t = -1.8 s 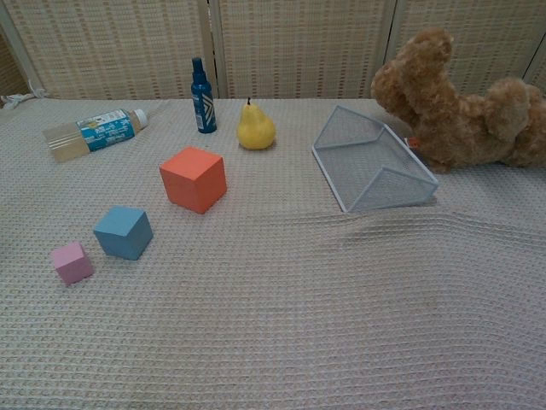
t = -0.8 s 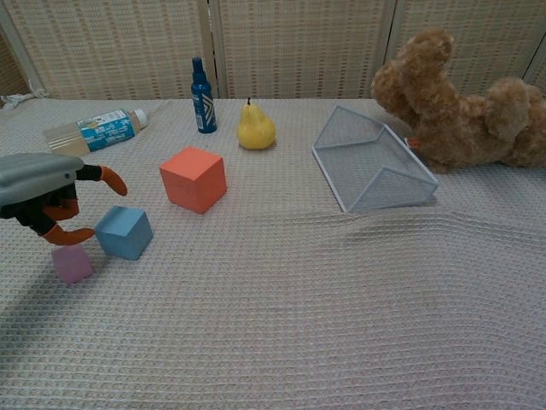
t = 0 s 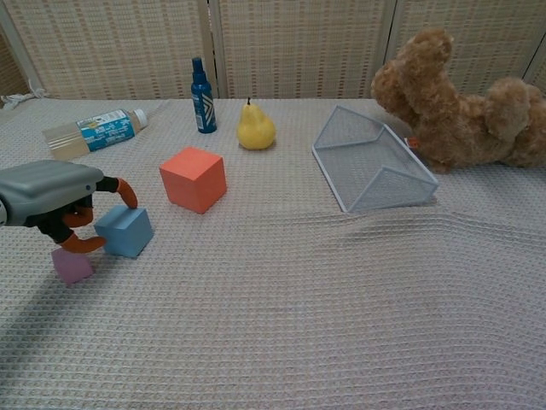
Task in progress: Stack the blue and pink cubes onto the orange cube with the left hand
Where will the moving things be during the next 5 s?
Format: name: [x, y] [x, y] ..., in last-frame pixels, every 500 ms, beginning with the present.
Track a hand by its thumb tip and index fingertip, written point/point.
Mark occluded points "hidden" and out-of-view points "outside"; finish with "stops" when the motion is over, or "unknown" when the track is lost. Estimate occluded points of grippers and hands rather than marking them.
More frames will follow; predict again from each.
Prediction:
blue cube: [124, 231] [123, 228] [118, 216] [109, 195] [117, 160] [157, 132] [186, 132] [195, 141] [189, 146] stops
left robot hand: [105, 240]/[135, 207] [104, 236]/[133, 203] [102, 217]/[121, 195] [95, 191]/[106, 176] [104, 158]/[112, 142] [144, 132]/[150, 116] [175, 133]/[181, 117] [184, 142]/[191, 126] [178, 146]/[184, 131] [172, 150]/[179, 135] [172, 151]/[188, 121]

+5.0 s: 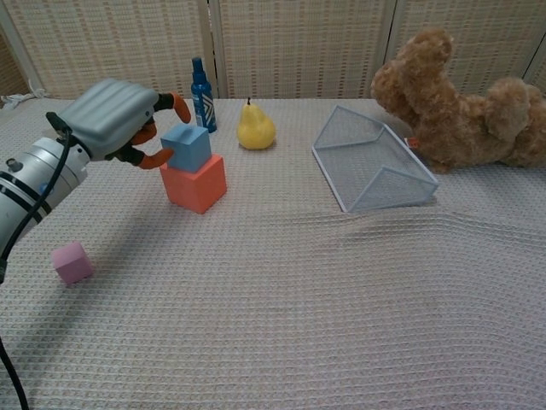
pink cube: [73, 262] [73, 262] [73, 262] [73, 262] [73, 262] [73, 262] [60, 237] [68, 178] [102, 130] [136, 117] [157, 115]
left robot hand: [172, 151]/[188, 121] [158, 158]/[175, 126] [77, 224]/[108, 187] [51, 265]/[88, 227] [57, 276]/[91, 242] [61, 277]/[90, 249] [50, 250]/[73, 224] [61, 188]/[79, 164] [97, 139]/[111, 116] [134, 127]/[145, 104] [155, 124]/[165, 101]

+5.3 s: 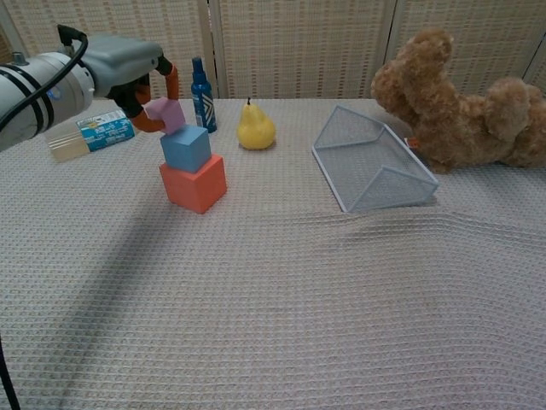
pink cube: [165, 115] [175, 119] [175, 120] [174, 121] [180, 119] stops
left robot hand: [164, 124]/[173, 101] [174, 129]/[183, 106] [173, 130]/[183, 107] [172, 132]/[181, 107] [172, 132]/[187, 106] [177, 132]/[194, 108] [172, 135]/[188, 108] [173, 134]/[190, 107] [175, 133]/[194, 106] [175, 127]/[197, 97] [160, 108]/[187, 66]

